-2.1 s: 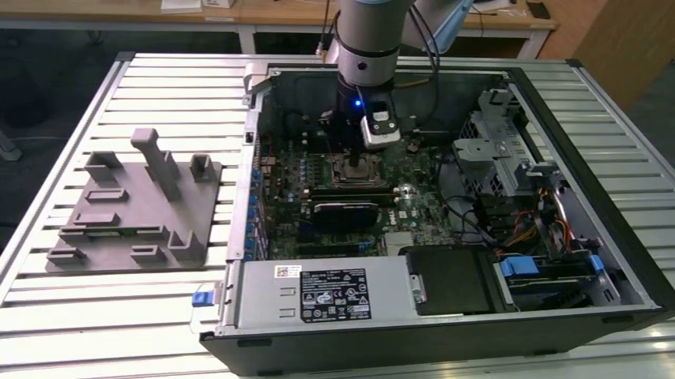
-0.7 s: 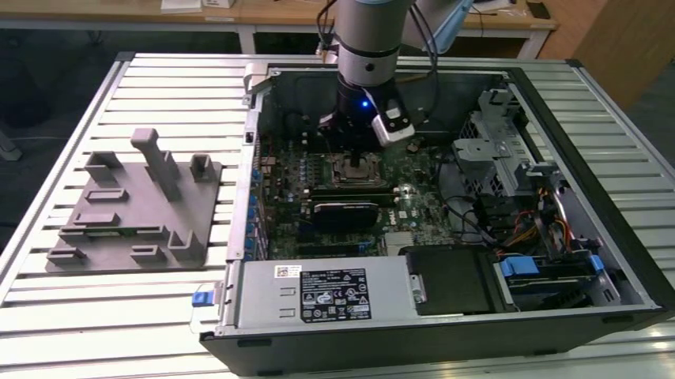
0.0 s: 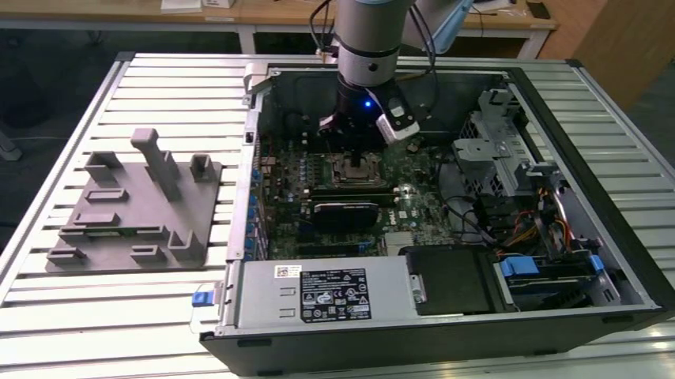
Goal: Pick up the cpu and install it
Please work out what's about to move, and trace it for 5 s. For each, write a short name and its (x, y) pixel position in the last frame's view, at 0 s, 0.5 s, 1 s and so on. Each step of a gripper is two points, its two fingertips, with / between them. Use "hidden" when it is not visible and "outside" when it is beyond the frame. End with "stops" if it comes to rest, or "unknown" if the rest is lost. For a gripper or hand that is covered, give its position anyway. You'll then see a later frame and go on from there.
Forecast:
gripper: (354, 168)/(354, 168) (354, 168)/(354, 169) (353, 169)/(353, 169) (349, 169)/(349, 169) (345, 170)/(345, 170) stops

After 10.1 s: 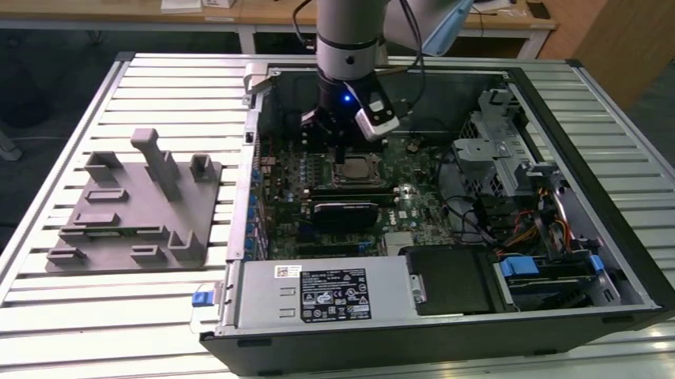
gripper: (340, 166)/(339, 166) (340, 163)/(340, 163) (340, 161)/(340, 161) (341, 161)/(340, 161) (345, 160)/(345, 160) (351, 160)/(351, 160) (359, 160)/(358, 160) stops

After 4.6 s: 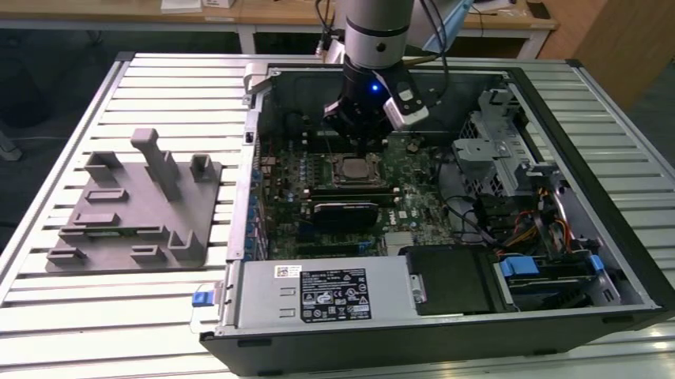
gripper: (360, 159)/(360, 159) (359, 159)/(359, 159) (355, 159)/(354, 159) (349, 159)/(349, 159) (342, 159)/(342, 159) (336, 159)/(336, 159) (330, 160)/(330, 160) (325, 160)/(325, 160) stops

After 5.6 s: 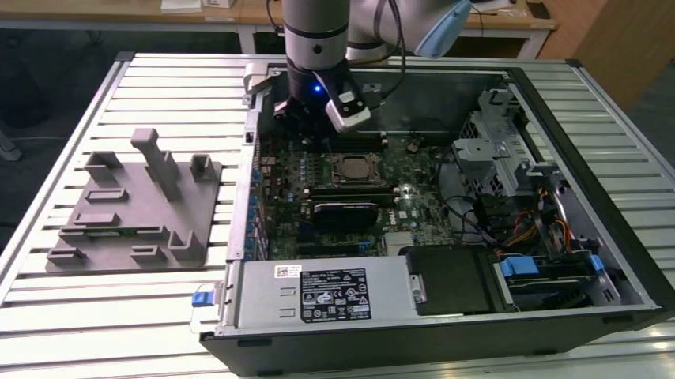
gripper: (318, 157)/(317, 157) (317, 155)/(317, 155) (317, 153)/(317, 153) (317, 151)/(317, 151) (317, 149)/(317, 149) (317, 147)/(317, 147) (317, 145)/(317, 145) (317, 143)/(317, 143) (320, 143)/(320, 143) (328, 143)/(327, 143) (335, 143)/(334, 143)

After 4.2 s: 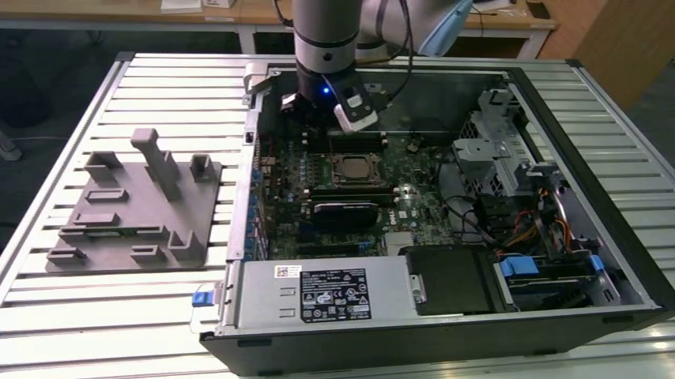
metal CPU socket lever: (330, 141) (335, 143) (341, 144) (346, 145) stops
gripper: (323, 143)/(323, 143) (331, 143)/(330, 143) (337, 143)/(337, 143) (340, 143)/(340, 143) (340, 143)/(340, 143) (341, 143)/(341, 143) (343, 144)/(343, 144) (346, 144)/(345, 144) (346, 145)/(346, 145) stops

